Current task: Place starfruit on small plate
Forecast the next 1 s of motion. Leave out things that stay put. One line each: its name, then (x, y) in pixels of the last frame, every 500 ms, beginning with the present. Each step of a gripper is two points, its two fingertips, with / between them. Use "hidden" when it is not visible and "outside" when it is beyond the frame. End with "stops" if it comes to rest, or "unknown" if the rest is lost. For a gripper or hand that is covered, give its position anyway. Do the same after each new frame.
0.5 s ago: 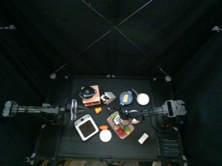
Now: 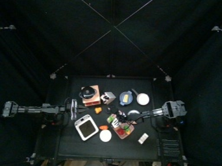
green starfruit: (110, 120) (107, 132) (106, 133)
right gripper: (112, 118)/(110, 122) (108, 130)/(106, 134) (107, 131)/(105, 135)

